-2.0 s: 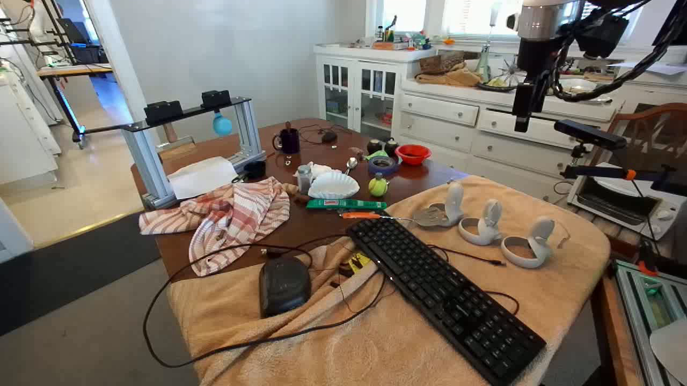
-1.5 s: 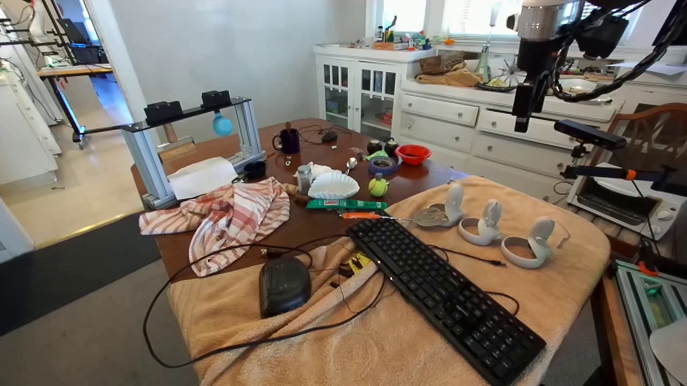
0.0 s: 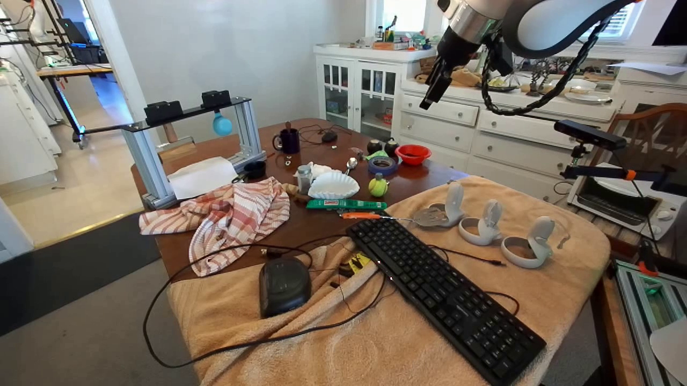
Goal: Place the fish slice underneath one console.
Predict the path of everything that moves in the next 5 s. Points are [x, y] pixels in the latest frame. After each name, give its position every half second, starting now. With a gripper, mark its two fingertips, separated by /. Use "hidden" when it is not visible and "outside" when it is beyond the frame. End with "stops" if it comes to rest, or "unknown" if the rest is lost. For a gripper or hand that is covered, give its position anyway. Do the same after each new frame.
gripper: [427, 85]/[423, 107] [418, 90]/[415, 111] [378, 153]/[383, 174] [380, 180]/[393, 201] [382, 188]/[397, 209] [381, 191]/[394, 211] [371, 195]/[383, 215] [360, 202]/[371, 222] [355, 209]/[363, 222] [356, 218]/[359, 223] [349, 210]/[351, 215]

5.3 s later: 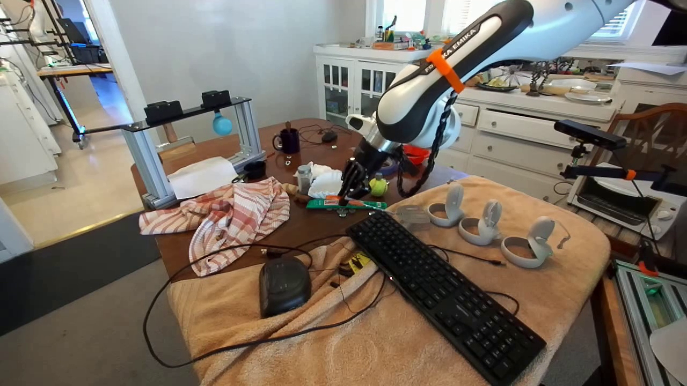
fish slice with orange handle: [384, 209] [377, 202] [381, 203] [387, 205] [391, 206] [392, 203] [393, 200] [397, 194] [401, 193] [401, 197] [404, 202]
gripper: [340, 201]/[342, 206] [336, 187]/[337, 192] [343, 185]/[345, 189] [351, 192]/[353, 196] [355, 190]/[357, 193] [356, 186]/[358, 190] [358, 179]/[359, 182] [361, 171]/[362, 174] [371, 176]/[371, 178] [370, 182]/[370, 185] [370, 189]/[371, 193]

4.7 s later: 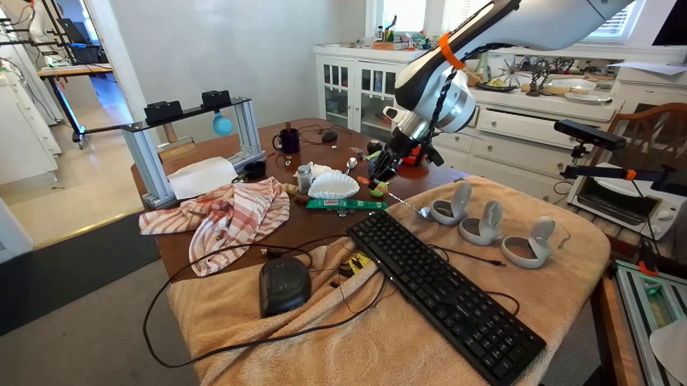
fish slice with orange handle: [401, 199] [406, 205] [411, 210] [418, 213] [423, 215] stops
white VR controller: [451, 206] [451, 206] [453, 207] [458, 205] stops
gripper: [370, 186]/[371, 189] [371, 192]/[372, 195] [375, 199]/[376, 202] [382, 204]/[384, 208] [387, 212]/[389, 215] stops

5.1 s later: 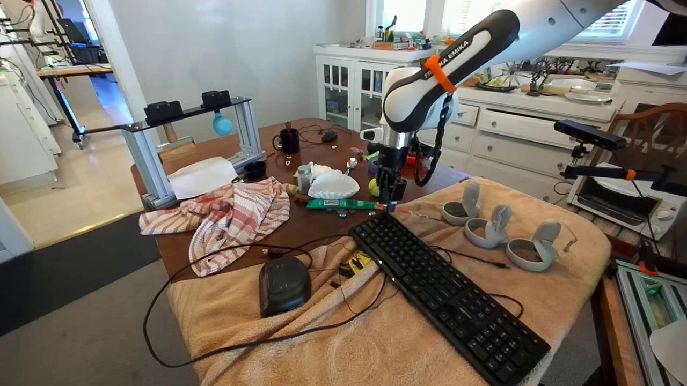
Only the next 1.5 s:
gripper: [383, 204]/[390, 211] [382, 180]/[390, 194] [391, 161]/[400, 178] [405, 157]/[414, 174]

